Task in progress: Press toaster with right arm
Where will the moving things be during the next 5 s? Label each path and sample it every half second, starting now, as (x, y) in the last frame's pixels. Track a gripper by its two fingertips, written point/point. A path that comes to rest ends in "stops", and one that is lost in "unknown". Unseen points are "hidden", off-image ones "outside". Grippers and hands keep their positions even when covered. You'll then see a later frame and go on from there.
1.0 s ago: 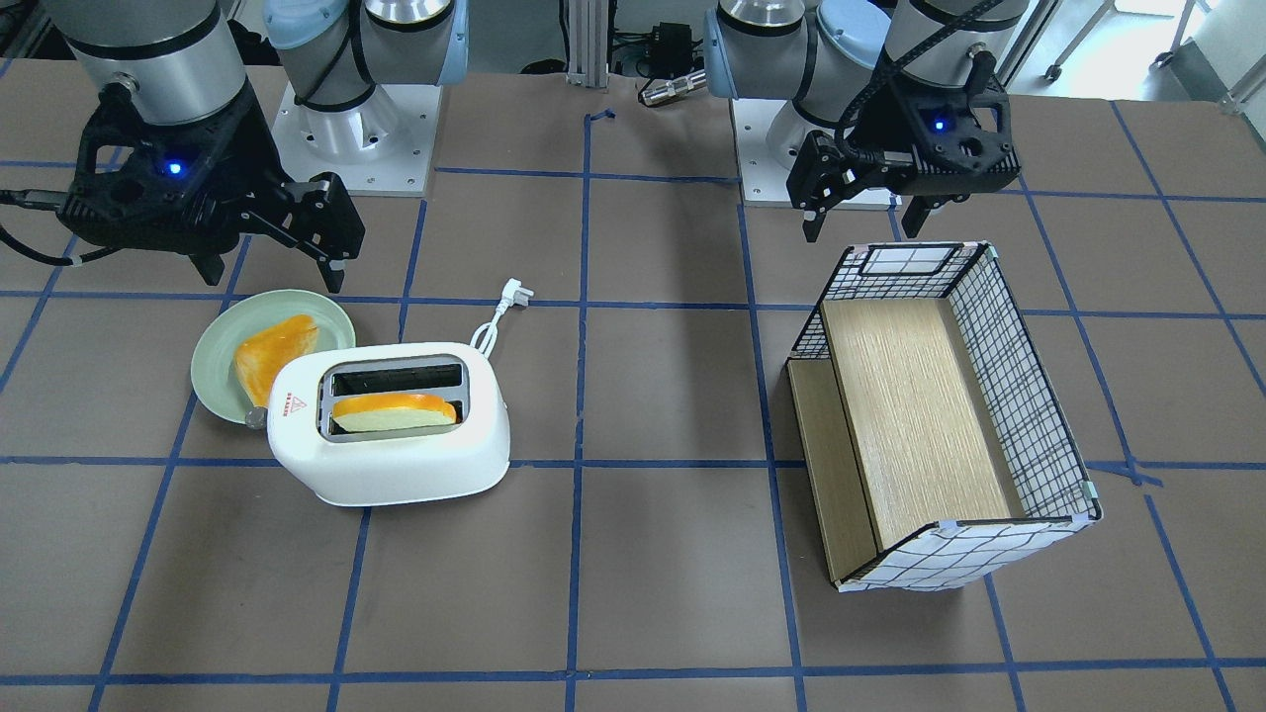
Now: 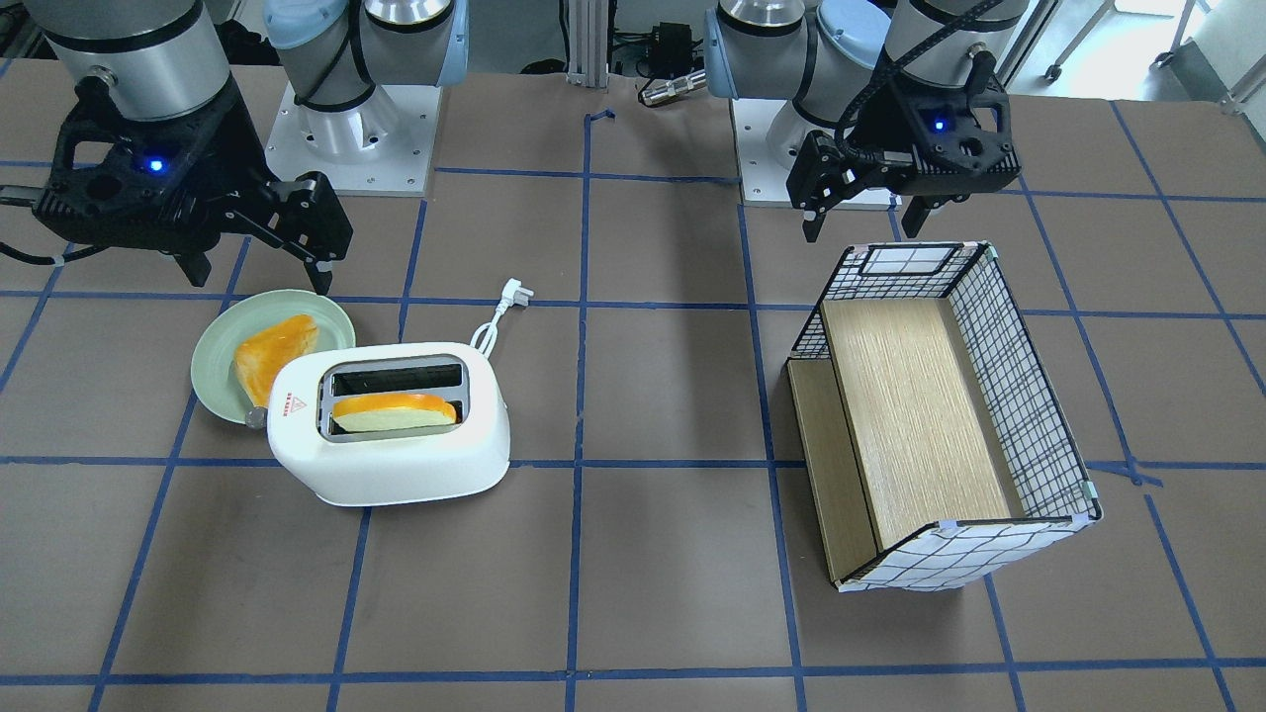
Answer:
robot's right gripper: (321, 286)/(208, 278) (301, 291)/(215, 284) (218, 301)/(218, 301) (134, 299)/(133, 299) (169, 342)/(168, 342) (206, 389)/(206, 389) (229, 409)/(229, 409) (247, 413)/(247, 414) (252, 421)/(251, 421) (256, 427)/(256, 427) (264, 432)/(263, 432)

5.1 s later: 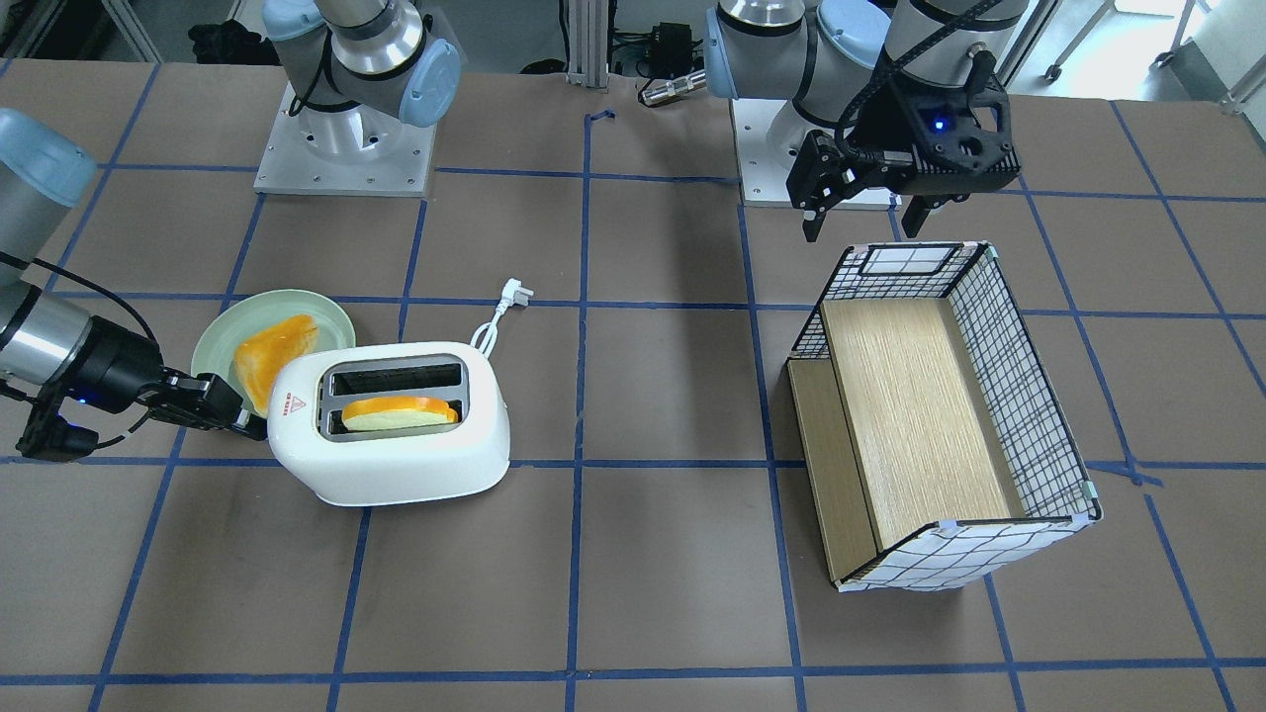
robot's right gripper: (265, 432)/(265, 432) (271, 432)/(271, 432) (267, 431)/(267, 431) (252, 423)/(252, 423) (227, 406)/(227, 406) (220, 376)/(220, 376) (221, 339)/(220, 339) (274, 296)/(274, 296) (311, 288)/(308, 287) (361, 285)/(270, 278) (367, 282)/(260, 274)

